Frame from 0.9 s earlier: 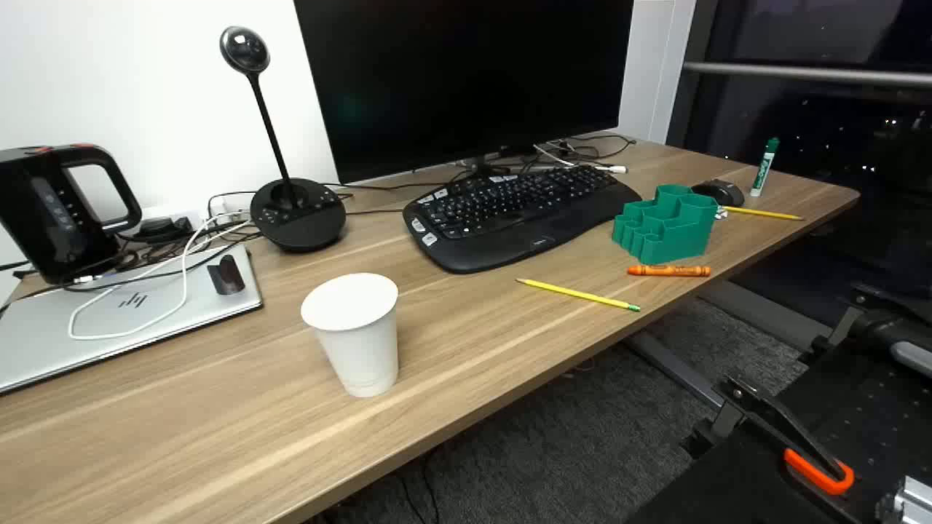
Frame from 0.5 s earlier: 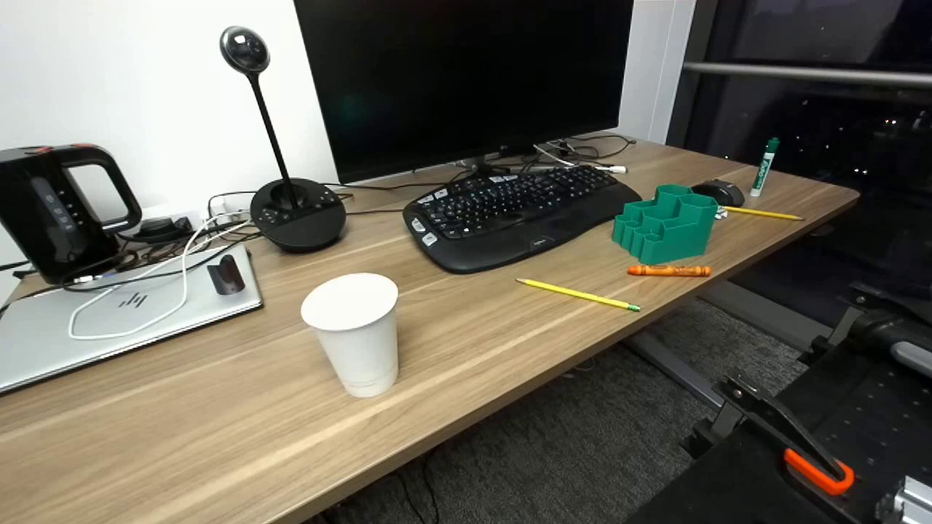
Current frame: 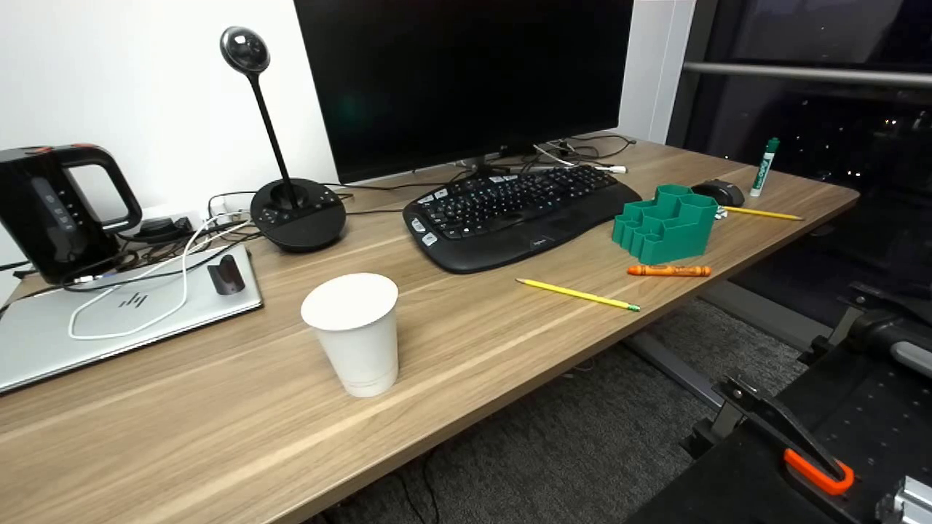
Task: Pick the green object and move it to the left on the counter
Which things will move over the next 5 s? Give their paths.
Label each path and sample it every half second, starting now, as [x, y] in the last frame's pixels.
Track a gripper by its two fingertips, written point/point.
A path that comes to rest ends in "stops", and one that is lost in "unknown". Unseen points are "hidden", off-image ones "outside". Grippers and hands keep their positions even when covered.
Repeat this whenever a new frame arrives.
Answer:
green desk organizer: [666, 224] [666, 224] [666, 224] [666, 224] [666, 224] [666, 224] [669, 223] [650, 205] [604, 212] [550, 253] [516, 280]
gripper: outside outside [862, 48]/[817, 59] [777, 136]/[728, 145] [736, 181]/[688, 192] [708, 202]/[664, 214] [697, 212]/[672, 220] [685, 179]/[665, 191] [608, 172]/[593, 189] [562, 218]/[550, 239] [531, 242]/[520, 265]

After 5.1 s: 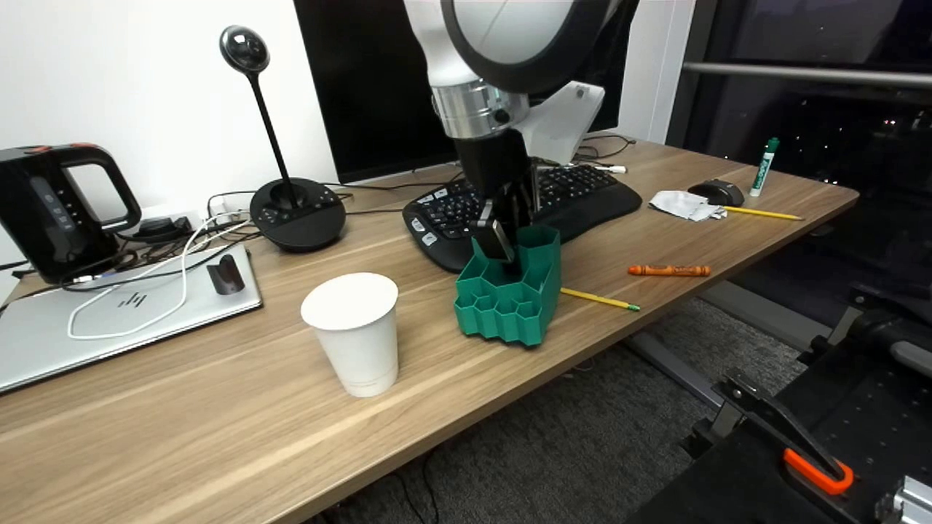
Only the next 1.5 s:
gripper: [527, 247]/[516, 269] [520, 246]/[510, 269] [519, 226]/[501, 267] [557, 167]/[537, 196]

